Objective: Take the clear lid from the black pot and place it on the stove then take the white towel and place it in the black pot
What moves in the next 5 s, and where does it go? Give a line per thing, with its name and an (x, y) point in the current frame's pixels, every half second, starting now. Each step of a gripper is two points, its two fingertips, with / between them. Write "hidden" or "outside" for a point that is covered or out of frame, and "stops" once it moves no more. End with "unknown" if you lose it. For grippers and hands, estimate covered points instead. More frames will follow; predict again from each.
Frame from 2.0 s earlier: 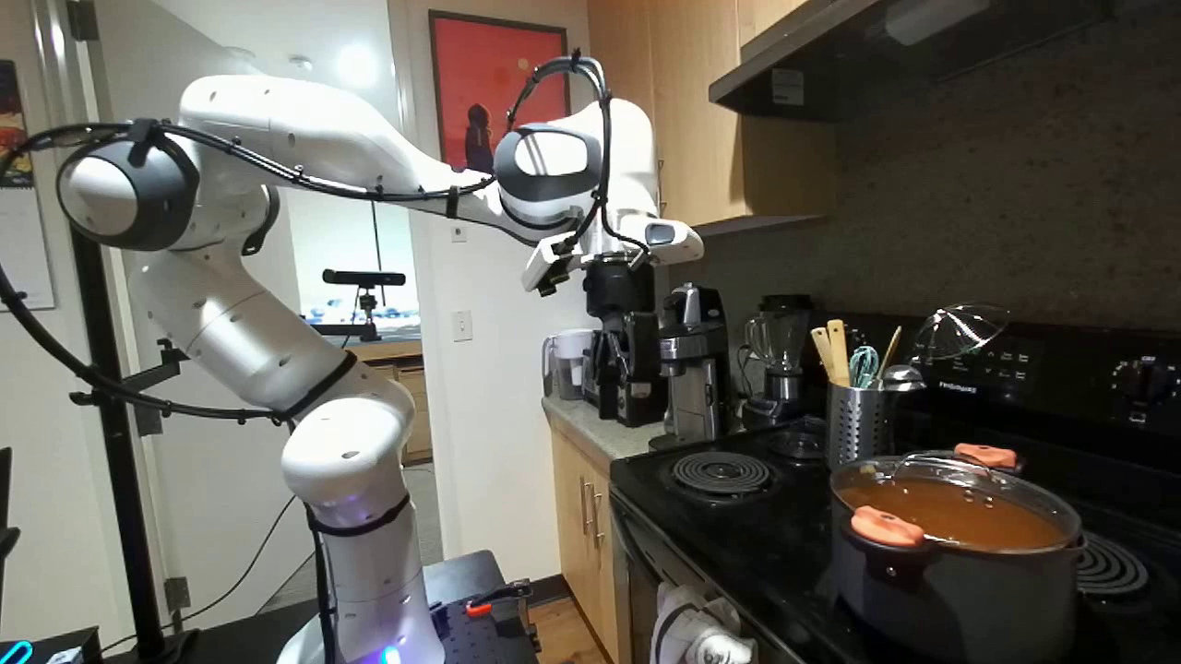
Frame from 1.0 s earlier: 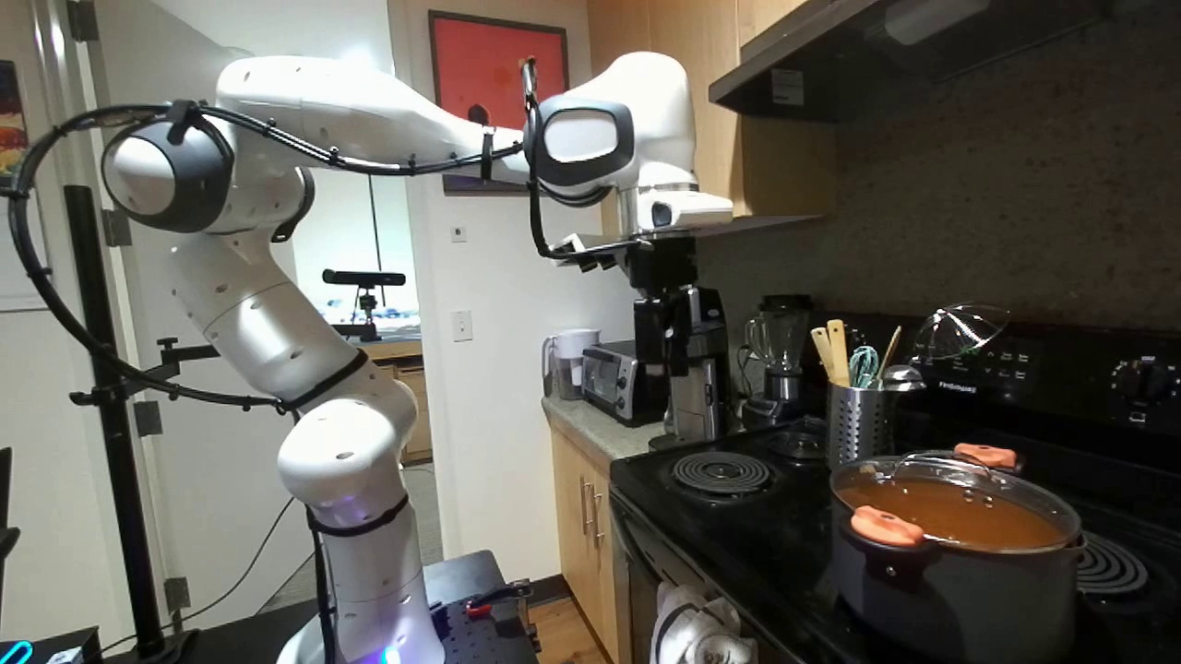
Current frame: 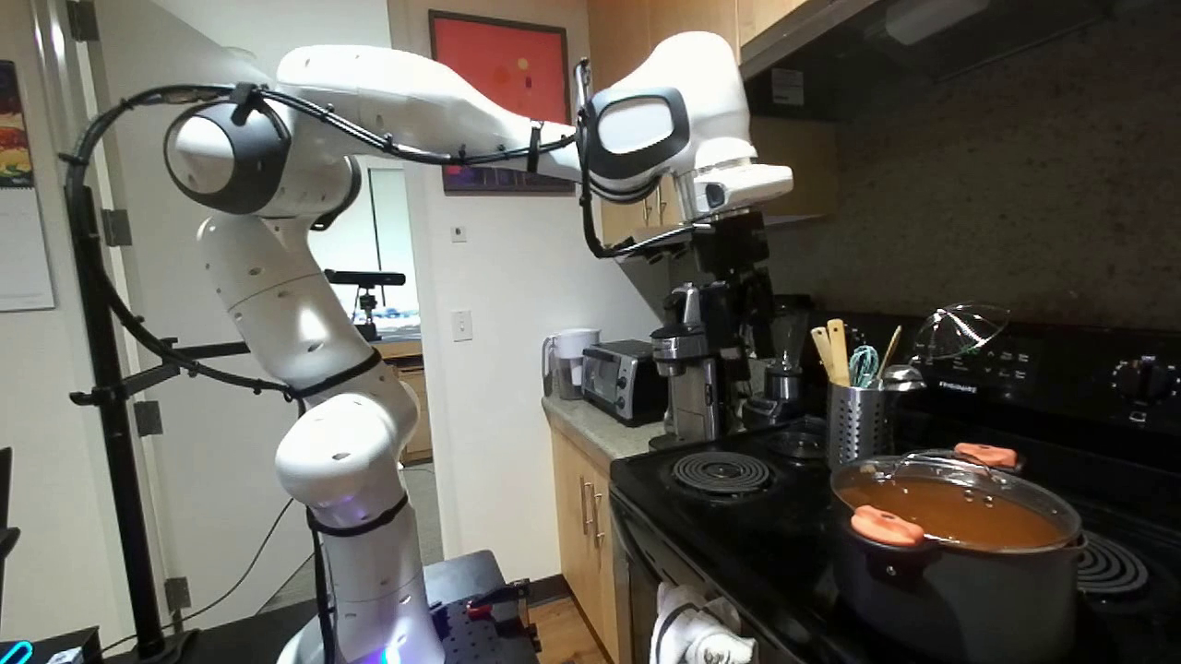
clear glass lid: (954, 502) (954, 502) (954, 502) (954, 502) (954, 502) (954, 502) (954, 502) (952, 499) (949, 491) (948, 480) (946, 445)
gripper: (746, 378)/(767, 357) (818, 403)/(820, 388) (845, 406)/(834, 392) (891, 411)/(876, 395) (944, 438)/(920, 420) (956, 460)/(929, 441) (957, 474)/(933, 457) (952, 472)/(943, 466) (949, 460)/(943, 456) (949, 446)/(943, 442) (947, 415)/(940, 412)

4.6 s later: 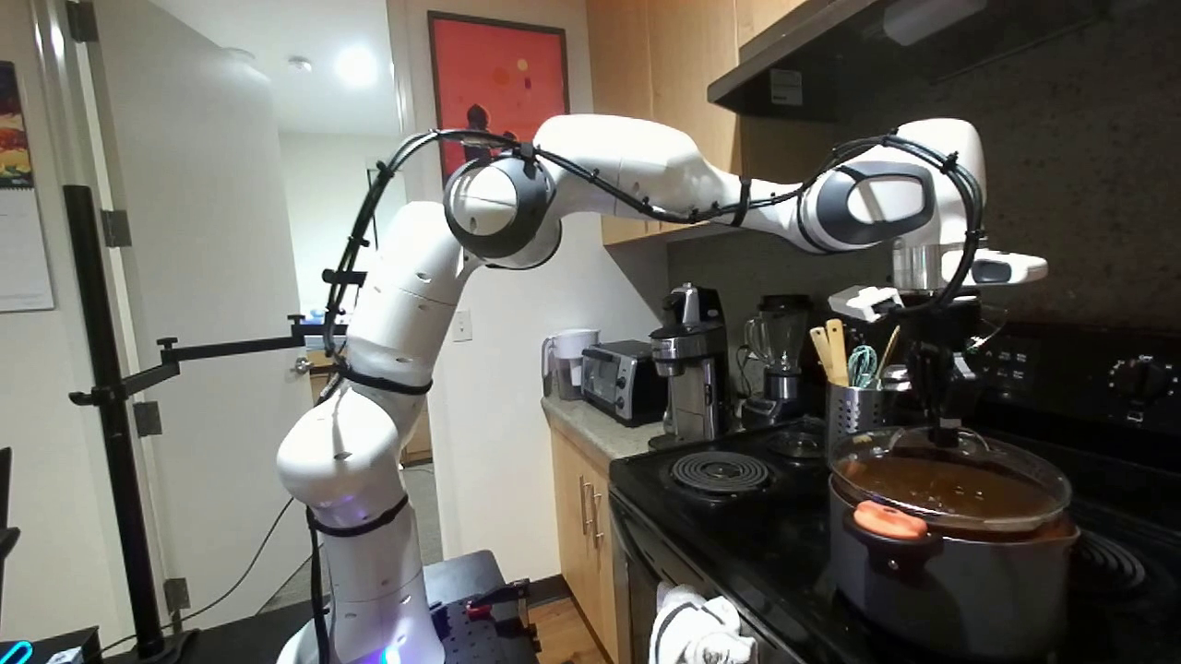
clear glass lid: (948, 478) (945, 436) (900, 404) (837, 397) (796, 403) (775, 408) (763, 411) (746, 417) (731, 438) (733, 472) (736, 490)
gripper: (949, 444)/(943, 440) (945, 402)/(938, 399) (899, 370)/(893, 367) (836, 364)/(830, 364) (797, 371)/(790, 371) (775, 377)/(769, 378) (764, 381)/(757, 381) (754, 390)/(748, 390) (733, 412)/(727, 411) (738, 448)/(732, 447) (742, 466)/(736, 465)

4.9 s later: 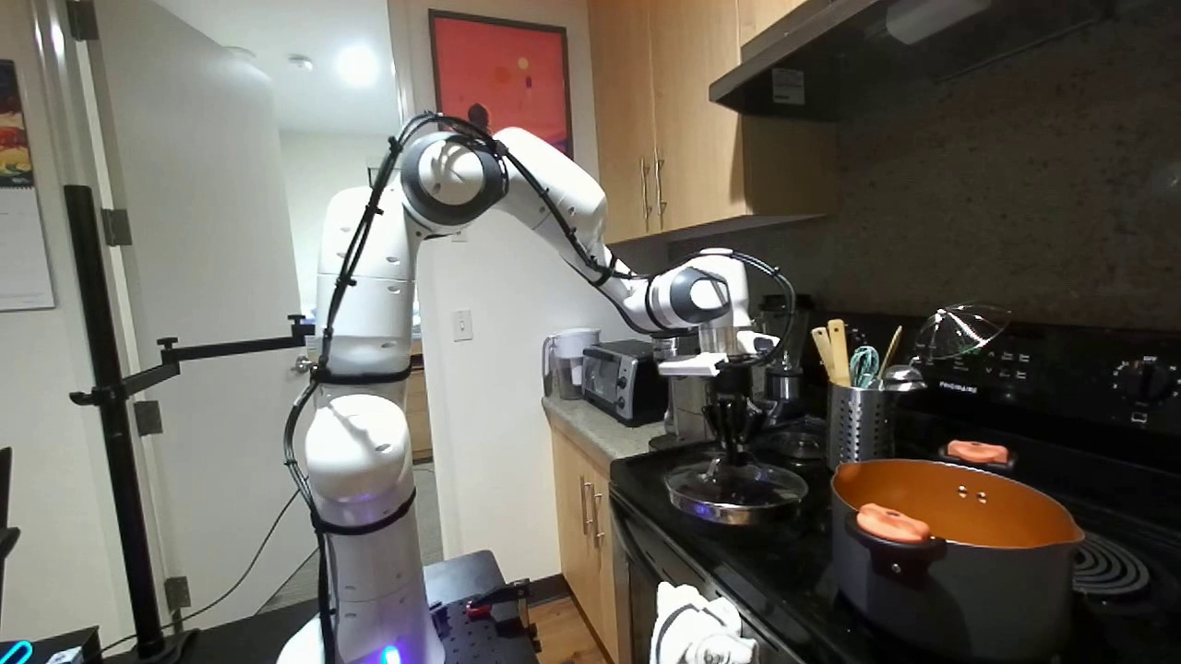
clear glass lid: (734, 489) (750, 495) (758, 502) stops
gripper: (740, 464)/(734, 463) (754, 471)/(748, 469) (762, 478)/(756, 476) (760, 479)/(754, 477) (770, 474)/(752, 467) (778, 447)/(744, 438) (726, 410)/(693, 409) (681, 443)/(650, 438) (683, 466)/(653, 458) (672, 484)/(645, 476) (683, 532)/(657, 515)

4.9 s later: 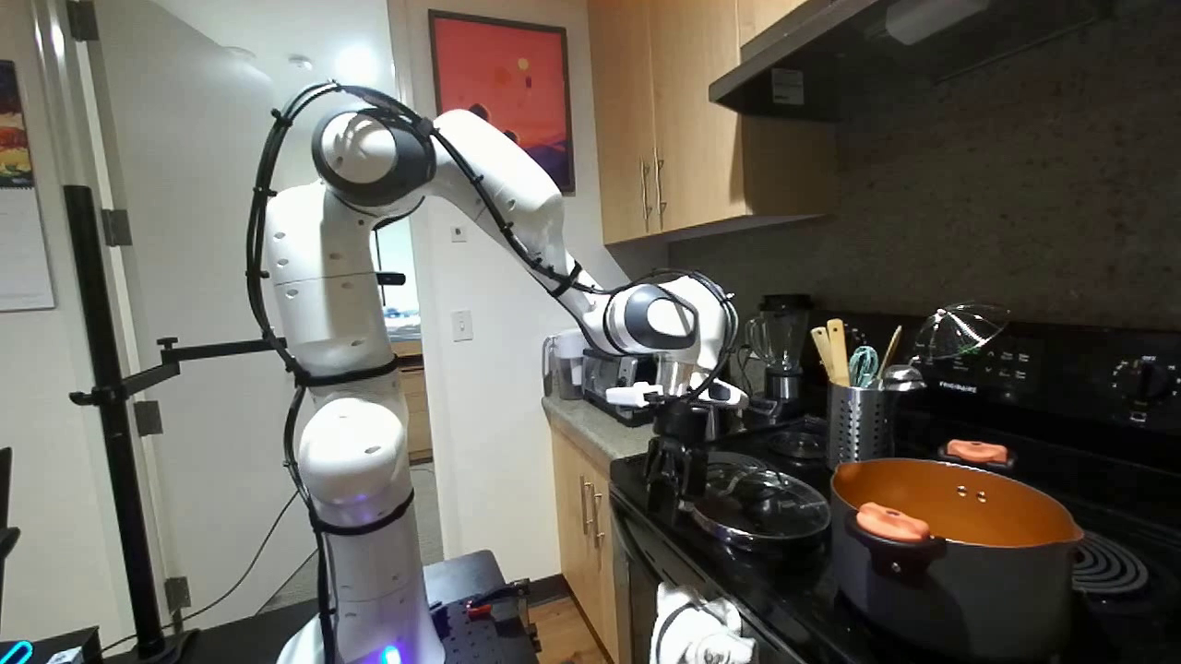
white towel: (699, 633) (699, 633) (699, 633) (699, 634) (696, 631) (690, 623) (686, 578) (686, 489) (708, 408) (753, 381) (765, 377)
gripper: (679, 525)/(653, 510) (695, 581)/(668, 558) (714, 612)/(686, 585) (716, 622)/(691, 598) (709, 619)/(701, 610) (708, 596)/(705, 593) (696, 535)/(693, 533) (688, 442)/(685, 440) (705, 359)/(703, 358) (752, 334)/(751, 331) (767, 330)/(766, 327)

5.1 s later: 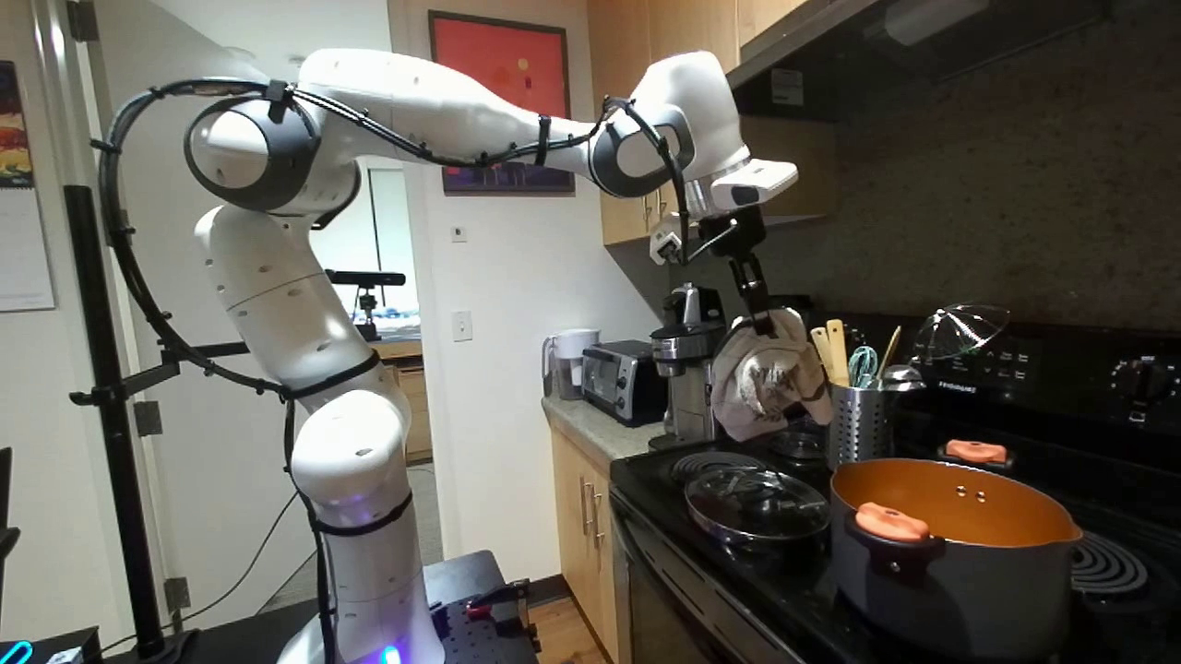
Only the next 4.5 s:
white towel: (768, 376) (796, 362) (867, 376) (918, 426) (922, 464) hidden hidden hidden hidden hidden
gripper: (768, 330)/(766, 327) (798, 312)/(797, 309) (870, 321)/(870, 317) (926, 372)/(927, 368) (928, 407)/(929, 404) (924, 416)/(932, 404) (898, 380)/(916, 355) (835, 316)/(852, 295) (785, 318)/(792, 307) (781, 321)/(786, 312)

